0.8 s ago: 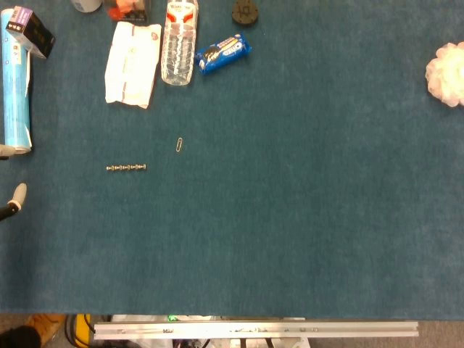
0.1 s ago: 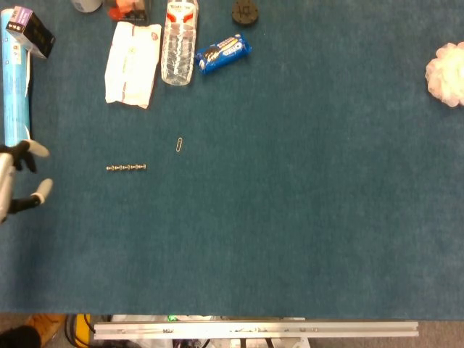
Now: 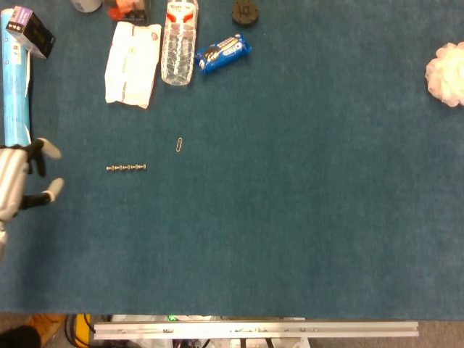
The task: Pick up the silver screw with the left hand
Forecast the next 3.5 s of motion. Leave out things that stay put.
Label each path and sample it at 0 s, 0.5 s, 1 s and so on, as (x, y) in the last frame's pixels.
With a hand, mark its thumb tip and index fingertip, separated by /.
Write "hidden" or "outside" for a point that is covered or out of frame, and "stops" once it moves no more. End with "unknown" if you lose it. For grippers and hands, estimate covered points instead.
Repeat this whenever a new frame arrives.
silver screw: (126, 167) (126, 167) (126, 167) (126, 167) (127, 168) (127, 167) (133, 161) (155, 146)
left robot hand: (61, 181)/(59, 156) (103, 181)/(102, 159) (111, 181)/(110, 162) (115, 177)/(113, 161) (115, 172)/(113, 162) (117, 172)/(115, 164) (122, 165)/(119, 158) (146, 150)/(143, 142)

